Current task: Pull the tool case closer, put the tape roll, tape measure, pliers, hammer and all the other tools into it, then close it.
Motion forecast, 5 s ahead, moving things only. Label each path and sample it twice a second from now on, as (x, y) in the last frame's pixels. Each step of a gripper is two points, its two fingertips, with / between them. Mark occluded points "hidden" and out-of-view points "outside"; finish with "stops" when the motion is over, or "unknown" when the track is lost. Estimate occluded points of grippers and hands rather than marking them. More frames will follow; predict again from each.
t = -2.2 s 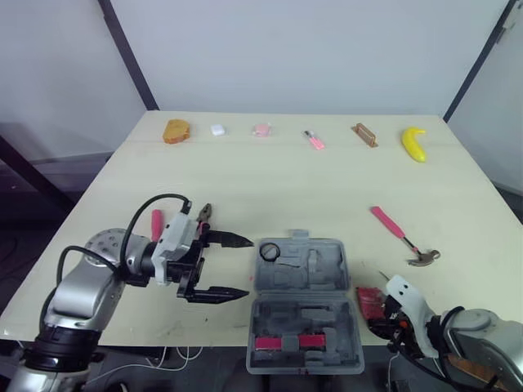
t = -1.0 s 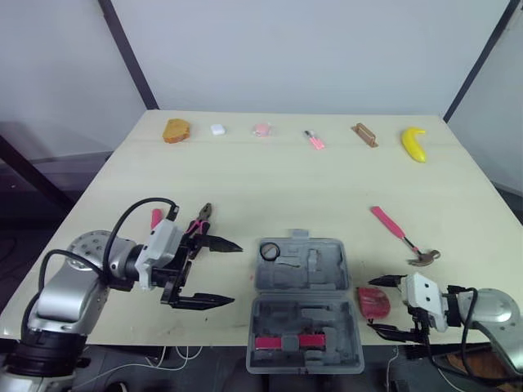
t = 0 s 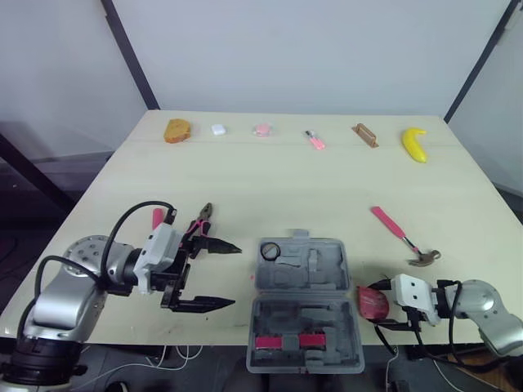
pink tape measure: (373, 303) (380, 278) (352, 253) (335, 252) (331, 252) (328, 251) stops
left gripper: (242, 251)/(236, 301) (245, 244)/(242, 293) (245, 241)/(247, 287) (226, 242)/(233, 286) (221, 245)/(230, 288) (222, 246)/(229, 291) (221, 246)/(227, 291) (221, 240)/(227, 285) (221, 238)/(228, 282) (222, 238)/(230, 282) (222, 236)/(233, 277)
right gripper: (366, 287)/(369, 320) (376, 263)/(375, 294) (349, 242)/(346, 268) (333, 242)/(329, 264) (329, 243)/(326, 265) (328, 229)/(328, 256) (328, 225)/(323, 248) (323, 228)/(319, 240) (322, 235)/(318, 245) (320, 242)/(316, 252) (326, 243)/(321, 253)

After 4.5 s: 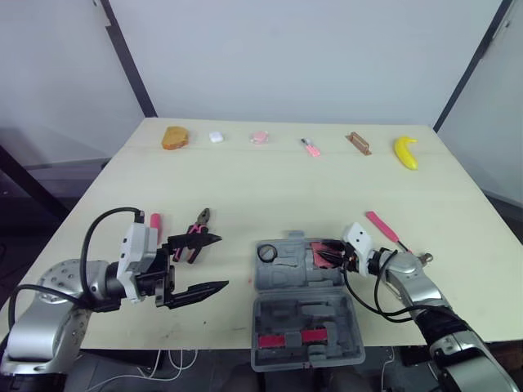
pink and black pliers: (196, 232) (196, 232) (197, 232) (199, 234) (199, 234) (199, 234) (199, 234) (199, 234) (199, 234) (201, 233) (215, 226)
left gripper: (222, 238)/(230, 282) (222, 236)/(233, 277) (201, 244)/(218, 276) (138, 264)/(167, 280) (94, 286)/(127, 296) (124, 259)/(159, 268) (162, 225)/(196, 231) (178, 230)/(210, 234) (186, 233)/(214, 233) (195, 228)/(216, 232) (213, 219)/(227, 229)
right gripper: (320, 242)/(316, 252) (326, 243)/(321, 253) (371, 245)/(360, 256) (469, 281)/(444, 293) (503, 318)/(473, 332) (472, 310)/(447, 332) (408, 257)/(393, 292) (366, 224)/(356, 264) (354, 215)/(344, 256) (349, 216)/(339, 259) (343, 219)/(334, 261)

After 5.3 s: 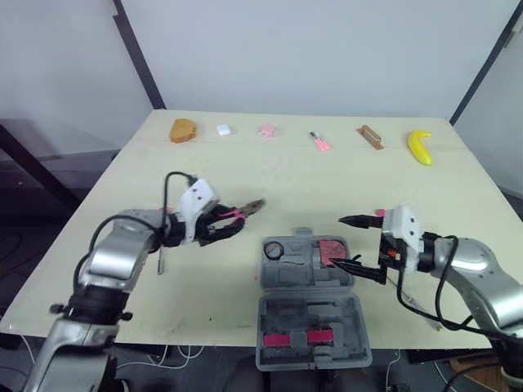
pink and black pliers: (234, 216) (271, 229) (301, 241) (300, 244) (301, 252) (304, 262) (305, 271) (300, 272) (295, 274) stops
left gripper: (236, 209)/(244, 223) (274, 221)/(277, 238) (304, 231)/(302, 252) (305, 235)/(303, 256) (285, 238)/(283, 265) (251, 240)/(250, 276) (224, 242)/(223, 285) (224, 242)/(223, 285) (223, 242)/(223, 284) (224, 239)/(225, 282) (225, 238)/(227, 281)
right gripper: (337, 220)/(328, 259) (328, 223)/(321, 261) (319, 228)/(315, 262) (315, 236)/(311, 257) (316, 246)/(313, 260) (321, 257)/(318, 268) (324, 266)/(322, 275) (320, 268)/(318, 278) (316, 270)/(315, 280) (298, 257)/(304, 276) (295, 256)/(300, 272)

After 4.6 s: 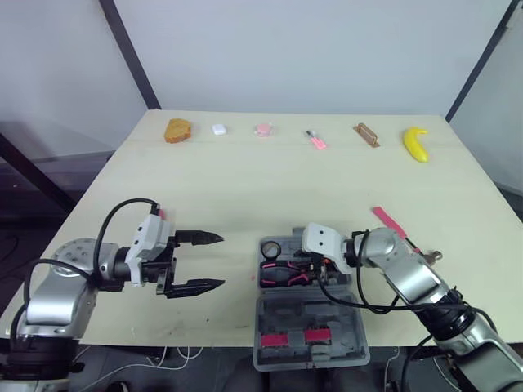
left gripper: (224, 238)/(226, 281) (225, 238)/(227, 281) (226, 238)/(228, 280) (224, 238)/(229, 278) (186, 244)/(203, 272) (146, 257)/(173, 275) (122, 277)/(151, 293) (180, 273)/(200, 300) (222, 288)/(225, 296) (239, 295)/(239, 297) (245, 296)/(245, 298)
right gripper: (294, 254)/(302, 274) (295, 257)/(299, 271) (295, 260)/(297, 268) (299, 258)/(299, 262) (357, 256)/(354, 260) (423, 266)/(410, 273) (475, 291)/(446, 304) (421, 269)/(401, 295) (375, 277)/(371, 285) (356, 291)/(355, 294) (347, 289)/(346, 291)

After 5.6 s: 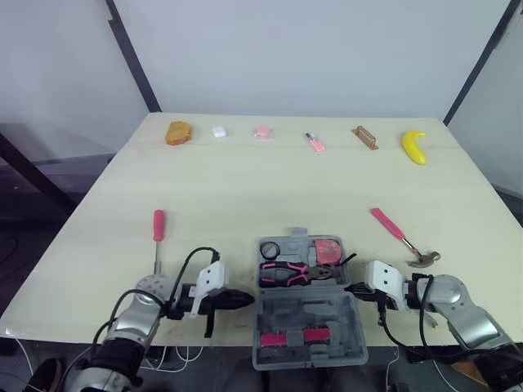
pink tape measure: (328, 252) (328, 252) (328, 243) (328, 234) (327, 232) stops
pink and black pliers: (295, 274) (295, 273) (295, 263) (295, 253) (295, 250) stops
gray tool case: (308, 303) (307, 301) (306, 289) (305, 278) (304, 274) (302, 272) stops
black tape roll: (270, 251) (270, 249) (271, 240) (272, 231) (272, 228) stops
left gripper: (255, 298)/(255, 301) (265, 290)/(264, 292) (265, 279)/(264, 281) (266, 268)/(265, 270) (265, 264)/(264, 266) (264, 262)/(263, 264) (264, 260)/(263, 262) (264, 259)/(263, 261) (265, 259)/(264, 261) (265, 260)/(264, 261) (242, 256)/(245, 261)
right gripper: (344, 288)/(344, 290) (344, 287)/(344, 289) (342, 278)/(342, 279) (340, 268)/(340, 270) (339, 265)/(339, 267) (338, 264)/(338, 265) (337, 263)/(337, 265) (337, 261)/(337, 262) (339, 259)/(339, 261) (344, 260)/(344, 262) (373, 259)/(372, 262)

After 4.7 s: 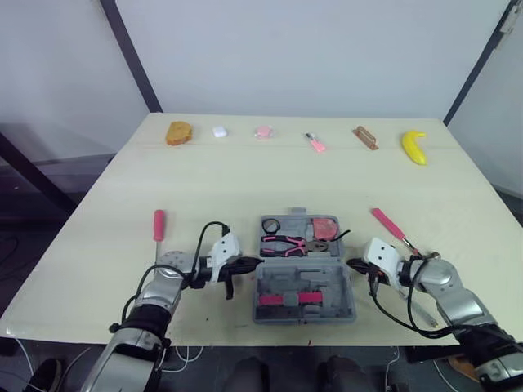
clear tester screwdriver: (411, 301) (411, 301) (411, 301) (411, 301) (411, 301) (410, 301) (394, 298) (385, 286) stops
left gripper: (265, 260)/(264, 261) (230, 254)/(235, 261) (139, 282)/(166, 297) (126, 286)/(154, 302) (178, 264)/(197, 294) (228, 255)/(232, 302) (250, 253)/(247, 306) (255, 255)/(250, 310) stops
right gripper: (346, 261)/(346, 263) (386, 258)/(385, 261) (476, 302)/(452, 312) (495, 325)/(464, 338) (441, 296)/(416, 313) (411, 296)/(400, 305) (396, 297)/(390, 302) (387, 291)/(381, 294) (384, 281)/(384, 300) (381, 271)/(389, 308) (374, 272)/(396, 301)

